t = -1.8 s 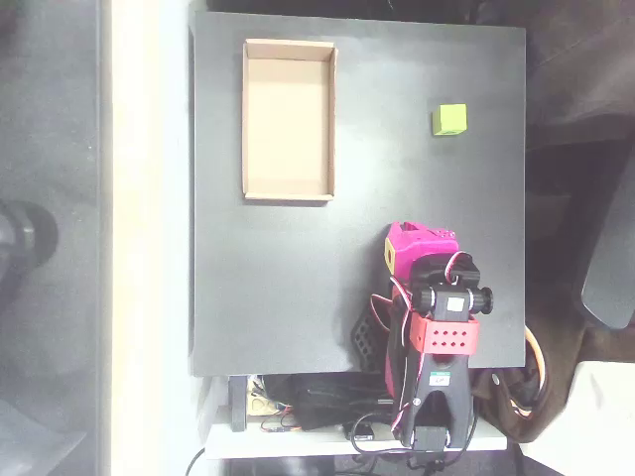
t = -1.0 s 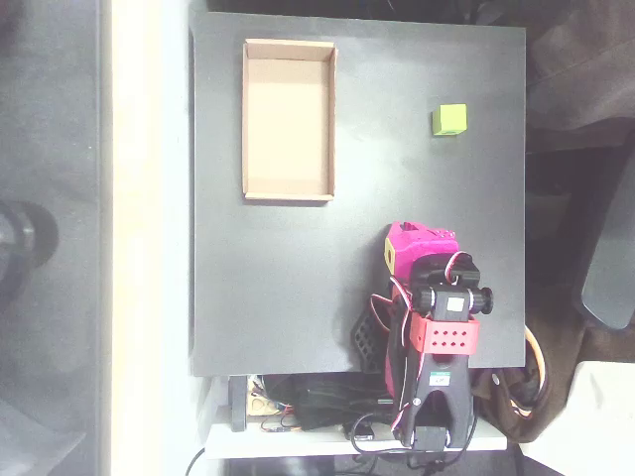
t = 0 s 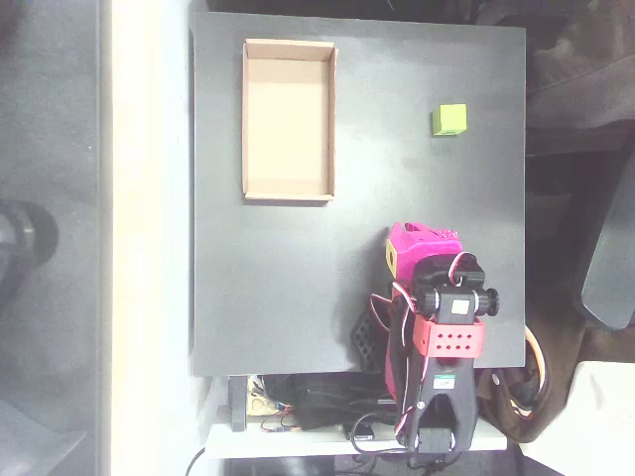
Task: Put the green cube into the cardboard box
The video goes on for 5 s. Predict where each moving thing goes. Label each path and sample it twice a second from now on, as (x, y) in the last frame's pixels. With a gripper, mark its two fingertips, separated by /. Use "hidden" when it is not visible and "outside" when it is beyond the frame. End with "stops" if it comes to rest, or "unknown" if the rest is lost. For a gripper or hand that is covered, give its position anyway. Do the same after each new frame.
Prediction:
gripper: (400, 227)/(401, 227) (421, 189)/(422, 189) (446, 117)/(447, 117) (481, 100)/(482, 100) (482, 80)/(511, 87) (462, 89)/(489, 95) (453, 100)/(496, 109) (428, 105)/(472, 110) (425, 119)/(468, 125) (423, 126)/(465, 132) (422, 124)/(464, 130)

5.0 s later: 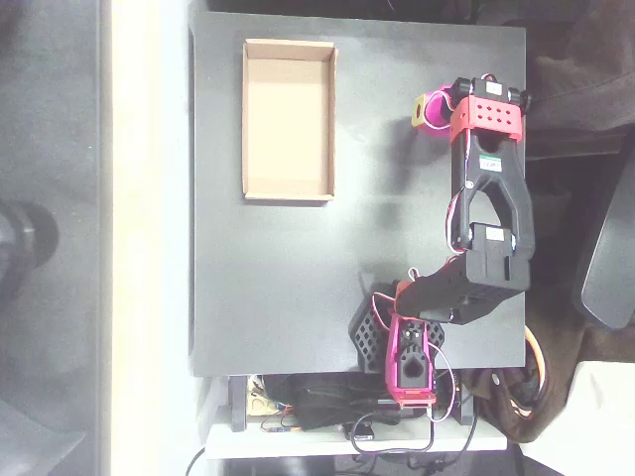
green cube: hidden (449, 120) (444, 121) (444, 121) hidden (490, 46) (410, 60) (331, 75) hidden hidden hidden
gripper: (422, 124)/(464, 130) (423, 121)/(464, 127) (430, 122)/(449, 125) (433, 120)/(450, 124) (462, 76)/(483, 80) (468, 39)/(494, 40) (376, 42)/(403, 35) (289, 78)/(311, 65) (283, 107)/(302, 96) (284, 137)/(300, 126) (280, 131)/(296, 121)

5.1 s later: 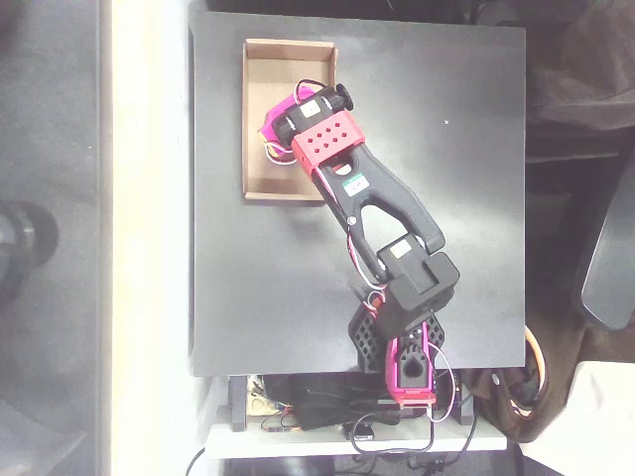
gripper: (280, 131)/(296, 121) (280, 131)/(297, 121) (280, 131)/(311, 112) (270, 116)/(302, 94) (290, 63)/(335, 40) (416, 17)/(471, 10) (478, 16)/(515, 17) (458, 101)/(488, 102) (429, 156)/(444, 157) (410, 179)/(420, 179) (404, 190)/(407, 190)

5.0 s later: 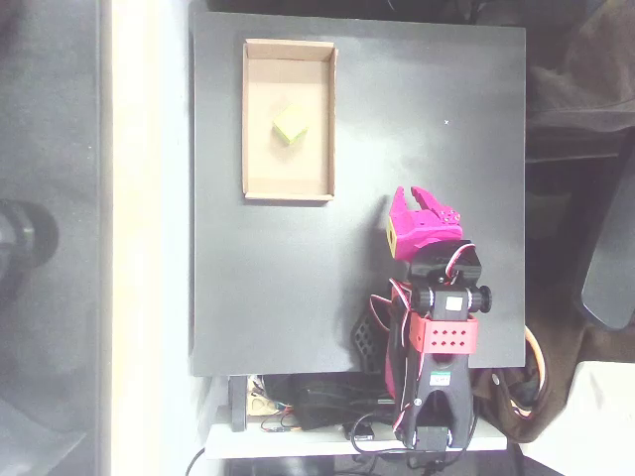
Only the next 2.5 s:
gripper: (404, 190)/(407, 190) (399, 215)/(402, 215) (397, 227)/(400, 227) stops

